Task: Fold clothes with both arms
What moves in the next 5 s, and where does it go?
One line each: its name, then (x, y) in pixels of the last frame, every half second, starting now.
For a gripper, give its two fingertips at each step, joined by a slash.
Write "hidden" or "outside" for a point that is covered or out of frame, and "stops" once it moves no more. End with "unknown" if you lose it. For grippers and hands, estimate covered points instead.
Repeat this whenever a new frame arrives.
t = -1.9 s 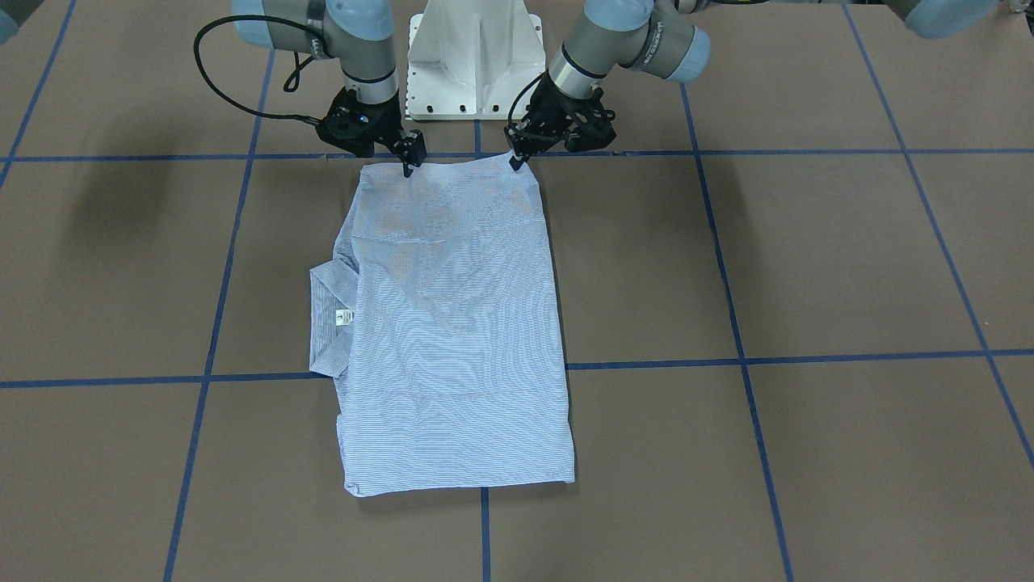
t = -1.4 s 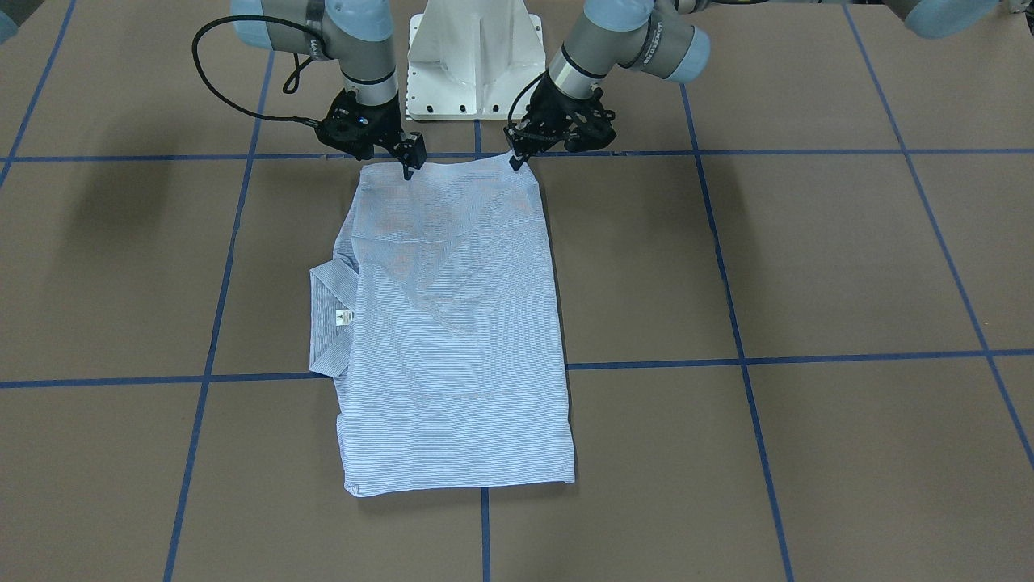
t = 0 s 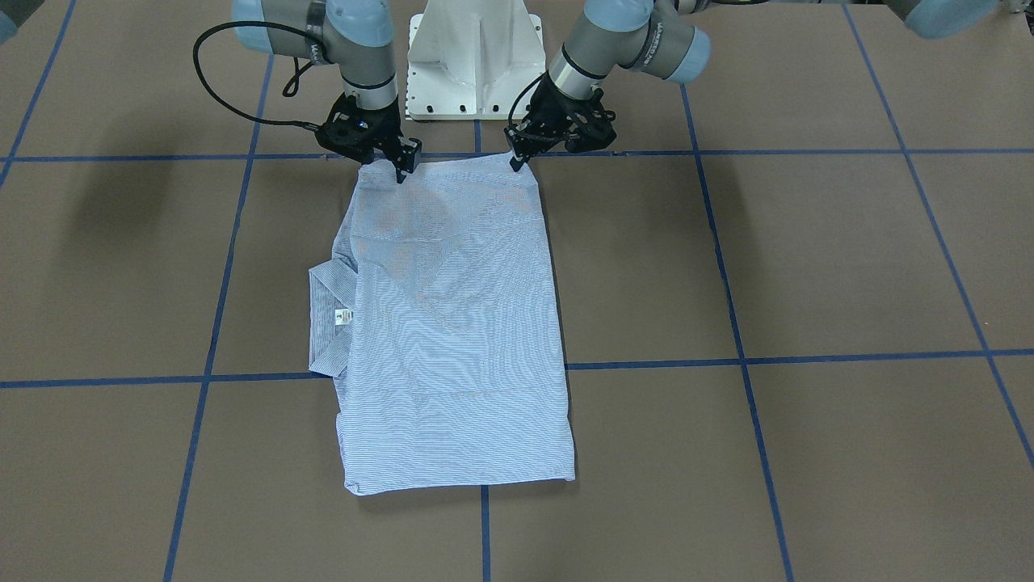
light blue striped shirt: (449, 328) (449, 328) (449, 326) (451, 301) (452, 276) (453, 262) (454, 247) (455, 263) (456, 281) (454, 306) (451, 328)
robot's left gripper: (514, 169)/(513, 169) (514, 170)/(514, 170) (513, 168)/(513, 168) (507, 152)/(507, 152) (510, 106)/(510, 106) (521, 79)/(520, 79) (526, 97)/(526, 97) (538, 129)/(537, 129) (544, 180)/(544, 180) (549, 235)/(549, 235) (559, 294)/(558, 294)
robot's right gripper: (400, 180)/(368, 167) (390, 178)/(383, 175) (392, 175)/(391, 174) (399, 152)/(397, 151) (405, 116)/(403, 116) (401, 86)/(400, 85) (393, 116)/(392, 116) (385, 155)/(384, 154) (383, 196)/(381, 196) (398, 245)/(397, 245) (388, 303)/(386, 303)

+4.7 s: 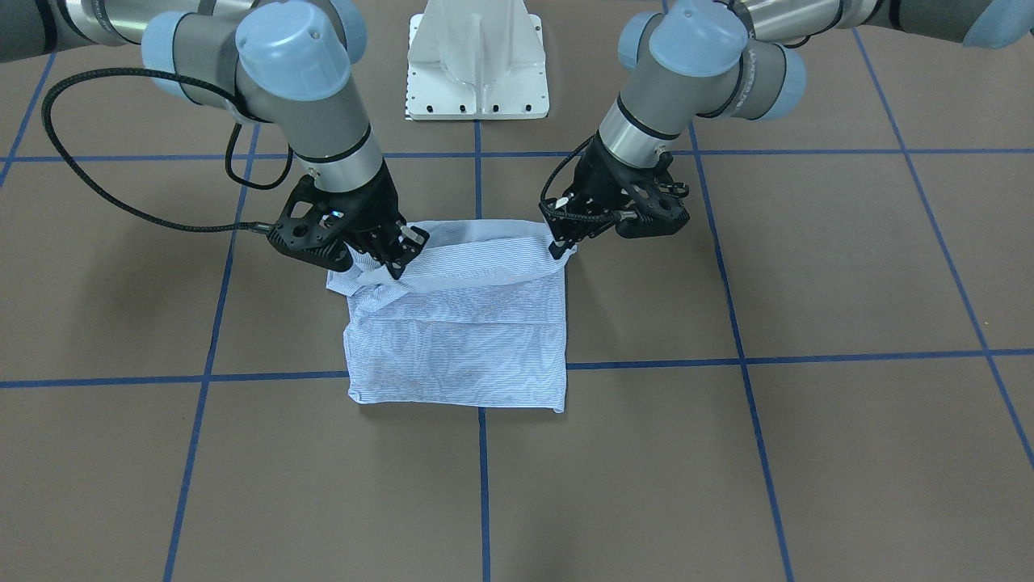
light blue striped shirt: (454, 315) (449, 337) (445, 358) (440, 374) (435, 384) (430, 394) stops
robot's left gripper: (554, 256)/(554, 256) (555, 317)/(554, 317) (541, 339)/(541, 340) (534, 353)/(534, 353) (516, 372)/(515, 372) (570, 392)/(533, 402) (650, 397)/(597, 416) (822, 380)/(768, 387) (948, 336)/(885, 334) outside/(998, 274) outside
robot's right gripper: (398, 273)/(396, 272) (390, 318)/(388, 317) (398, 351)/(397, 351) (383, 369)/(381, 368) (376, 376)/(374, 376) (378, 391)/(337, 376) (391, 387)/(324, 366) (227, 418)/(148, 408) outside outside outside

